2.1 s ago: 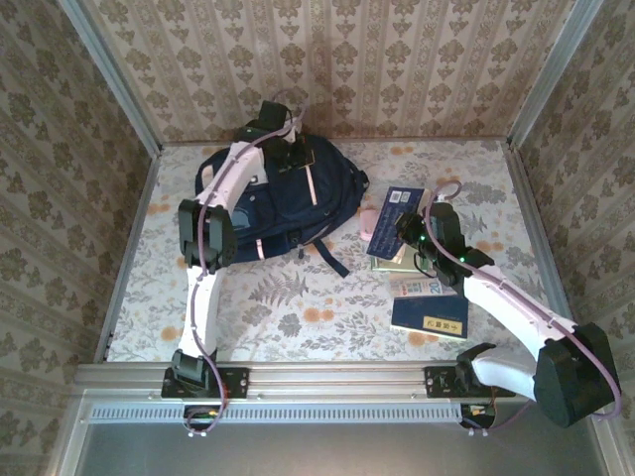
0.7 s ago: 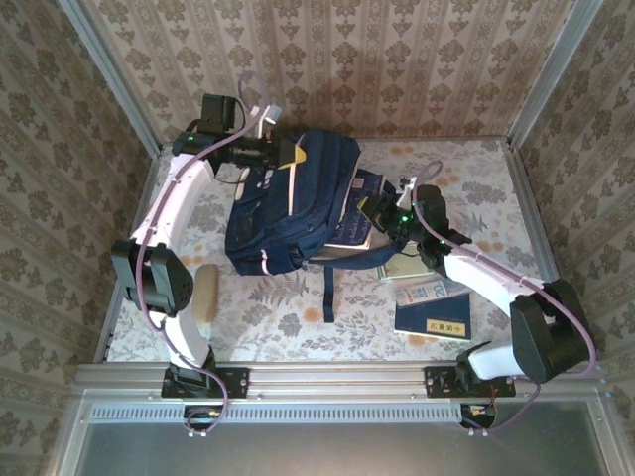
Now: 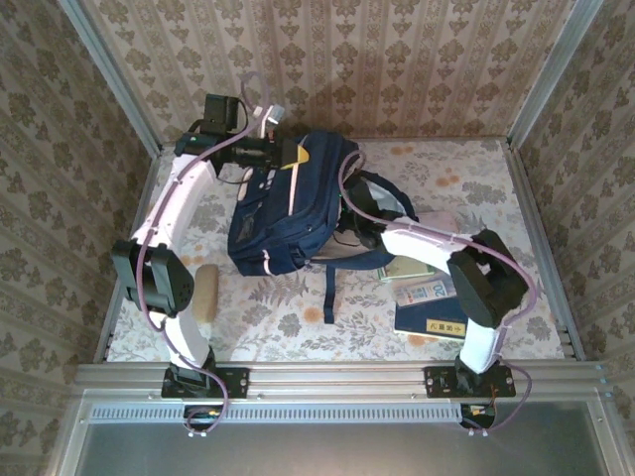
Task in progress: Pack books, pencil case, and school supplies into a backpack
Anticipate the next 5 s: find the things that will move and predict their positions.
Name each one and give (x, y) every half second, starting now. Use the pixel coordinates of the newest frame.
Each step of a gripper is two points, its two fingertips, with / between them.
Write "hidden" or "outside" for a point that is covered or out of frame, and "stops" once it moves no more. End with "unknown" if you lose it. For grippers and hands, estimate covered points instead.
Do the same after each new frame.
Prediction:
navy backpack: (307, 208) (305, 206) (284, 203) (278, 209) stops
clear plastic ruler set pack: (433, 290) (433, 290) (433, 290) (429, 290) (415, 286) (399, 282) (397, 278) (400, 274) (402, 269) (387, 248) (364, 233)
small green notepad: (405, 263) (405, 263) (405, 263) (405, 263) (392, 258) (378, 252) (373, 250) (371, 249) stops
left gripper: (309, 155)/(307, 161) (300, 153)/(298, 159) (278, 150)/(276, 156) (296, 160)/(294, 167) (318, 205)/(315, 212) (343, 257)/(340, 264) (348, 268)/(345, 275) (348, 268)/(345, 275) (348, 268)/(344, 276) (334, 243)/(331, 251) (352, 243)/(343, 252)
right gripper: (308, 199)/(311, 205) (305, 198)/(309, 212) (351, 204)/(357, 214) (411, 261)/(421, 271) (404, 264)/(414, 275) (396, 268)/(406, 280) (399, 267)/(409, 278) (406, 266)/(413, 275) (413, 264)/(418, 272) (406, 243)/(410, 251) (384, 223)/(387, 229)

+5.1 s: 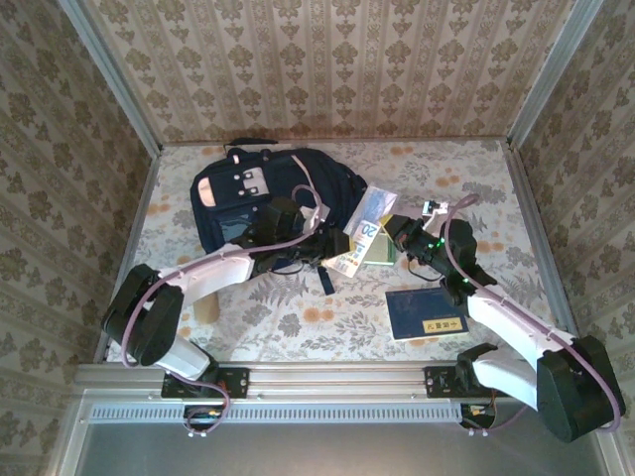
navy backpack: (274, 209) (274, 209) (274, 209) (274, 209) (274, 209) (274, 209) (278, 210) (282, 207) (291, 213) (291, 213) (289, 207)
clear plastic ruler set pack: (361, 231) (358, 230) (361, 227) (377, 232) (395, 241) (394, 246) (400, 242) (399, 210) (356, 202) hidden hidden
small green notepad: (368, 248) (368, 248) (368, 248) (368, 248) (368, 248) (368, 248) (371, 251) (373, 255) (375, 260) stops
left gripper: (354, 243)/(344, 252) (357, 241)/(353, 247) (356, 237)/(349, 244) (339, 212)/(328, 223) (312, 170)/(303, 181) (323, 173)/(310, 185) (318, 179)/(313, 185) (293, 166)/(291, 171) (293, 169)/(291, 175) (289, 164)/(287, 170) (282, 156)/(280, 162)
right gripper: (381, 220)/(384, 226) (375, 220)/(379, 227) (364, 217)/(376, 237) (377, 226)/(380, 232) (393, 240)/(397, 247) (392, 245)/(396, 252) (397, 242)/(401, 249) (396, 210)/(400, 217) (353, 196)/(356, 202) (306, 201)/(309, 208) (301, 216)/(313, 222)

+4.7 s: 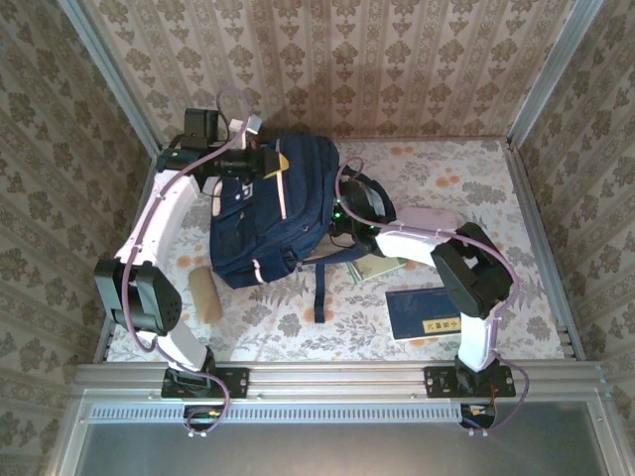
navy backpack: (293, 212) (286, 203) (277, 193) (254, 184) (241, 183) (239, 184) (241, 187) (247, 192) (270, 199) (295, 210) (302, 218)
tan glasses case: (205, 294) (205, 294) (205, 294) (205, 294) (196, 298) (191, 301) (213, 290) (269, 263) (347, 224) (375, 217) hidden
left gripper: (289, 163)/(287, 169) (277, 151)/(274, 157) (262, 138)/(259, 144) (239, 132)/(236, 138) (229, 130)/(226, 136) (228, 130)/(225, 136) (235, 134)/(232, 140) (254, 141)/(251, 147) (280, 151)/(278, 157) (295, 163)/(293, 169) (301, 173)/(299, 179)
right gripper: (301, 197)/(306, 213) (301, 233)/(320, 230) (281, 272)/(312, 249) (217, 305)/(233, 276) (191, 319)/(205, 296) (185, 319)/(203, 303) (209, 308)/(229, 296) (270, 287)/(290, 274) (342, 253)/(365, 244) (366, 245)/(391, 237) (337, 253)/(359, 242)

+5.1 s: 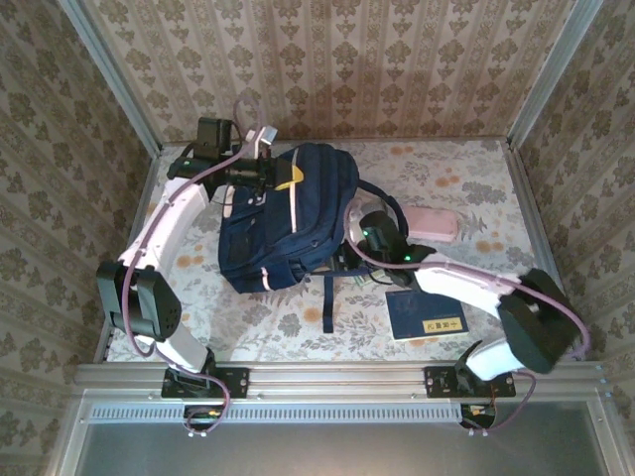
navy backpack: (303, 219) (298, 220) (297, 216) (294, 218) (266, 215) (245, 213) (236, 212) stops
pink pencil case: (420, 223) (420, 223) (420, 223) (420, 223) (420, 223) (420, 223) (417, 227) (408, 236) (397, 243) (389, 241) (385, 242)
small green notepad: (375, 261) (375, 261) (376, 264) (376, 264) (376, 264) (376, 264) (376, 264) (371, 266) (361, 271) (358, 271) (353, 273)
left gripper: (304, 175)/(302, 180) (304, 175)/(303, 180) (286, 168)/(284, 174) (289, 176)/(287, 181) (275, 175)/(273, 180) (337, 179)/(326, 189) (358, 196)/(342, 207) (352, 213)/(334, 224) (345, 213)/(328, 225) stops
right gripper: (330, 252)/(352, 241) (308, 244)/(329, 231) (316, 244)/(337, 219) (338, 224)/(347, 232) (400, 192)/(412, 204) (412, 180)/(427, 191) (413, 190)/(434, 204) (398, 216)/(425, 231) (376, 236)/(407, 241) (371, 241)/(402, 239) (368, 246)/(399, 239)

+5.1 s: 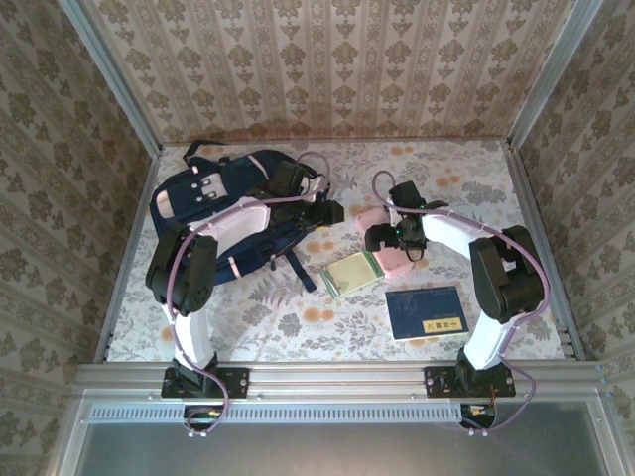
pink pencil case: (384, 242) (381, 244) (382, 240) (375, 213) (361, 222) (363, 220) (357, 200) (353, 185) (356, 181) (367, 183) (381, 189)
left gripper: (343, 215)/(328, 227) (344, 219)/(329, 230) (340, 210)/(324, 224) (348, 193)/(331, 209) (351, 192)/(337, 206) (352, 189)/(340, 203) (339, 175)/(328, 194) (330, 165)/(322, 186) (328, 163)/(320, 186) (321, 170)/(314, 193) (306, 170)/(296, 189)
right gripper: (367, 247)/(399, 239) (366, 254)/(395, 244) (368, 250)/(396, 241) (362, 229)/(389, 223) (350, 238)/(377, 231) (350, 233)/(379, 229) (357, 209)/(374, 229) (364, 190)/(371, 226) (366, 194)/(373, 218) (383, 191)/(388, 214) (397, 197)/(401, 219)

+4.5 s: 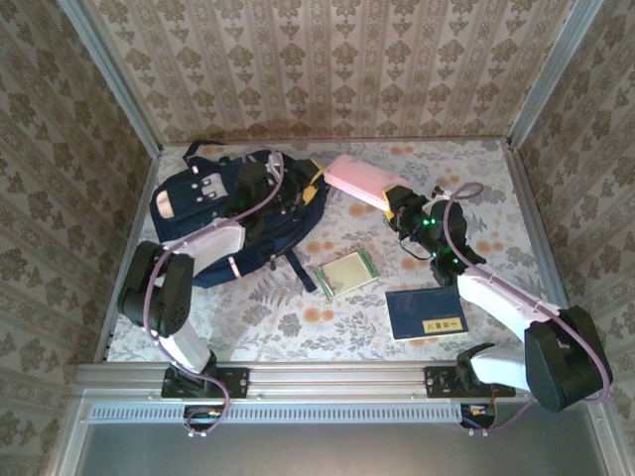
navy backpack: (236, 212) (236, 212) (236, 212) (251, 210) (267, 207) (277, 209) (286, 214) (292, 217) (281, 213) (252, 204) (241, 207)
pink pencil case: (367, 183) (382, 189) (398, 196) (401, 198) (402, 199) hidden hidden hidden (285, 201) hidden hidden
left gripper: (321, 170)/(314, 193) (305, 171)/(295, 189) (288, 171)/(276, 185) (282, 169)/(274, 179) (277, 165)/(274, 173) (278, 165)/(276, 172) (282, 167)/(280, 173) (283, 167)/(281, 173) (261, 159)/(259, 166) (264, 160)/(259, 169) (315, 214)/(302, 227)
right gripper: (383, 191)/(388, 214) (398, 197)/(402, 219) (413, 203)/(417, 224) (416, 204)/(421, 226) (417, 206)/(423, 226) (389, 206)/(394, 226) (340, 204)/(346, 225) (302, 203)/(308, 225) (317, 208)/(328, 221) (347, 243)/(364, 253) (350, 256)/(369, 266)

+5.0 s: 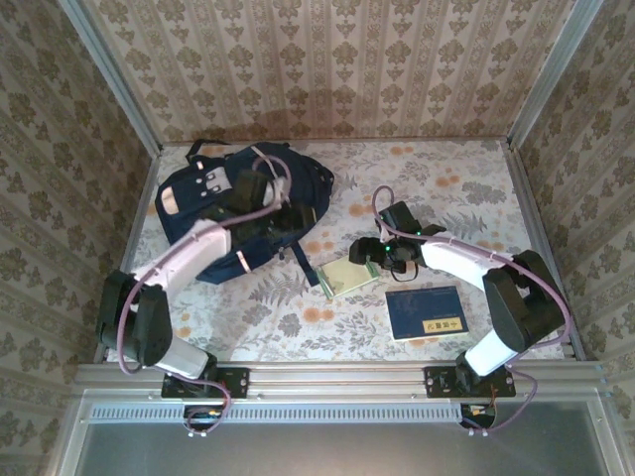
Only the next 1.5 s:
left gripper: (315, 214)/(302, 227) (319, 234)/(307, 248) (324, 254)/(313, 269) (328, 271)/(317, 287)
right gripper: (350, 256)/(369, 266) (349, 258)/(371, 270) (347, 260)/(373, 275) (345, 262)/(374, 279)

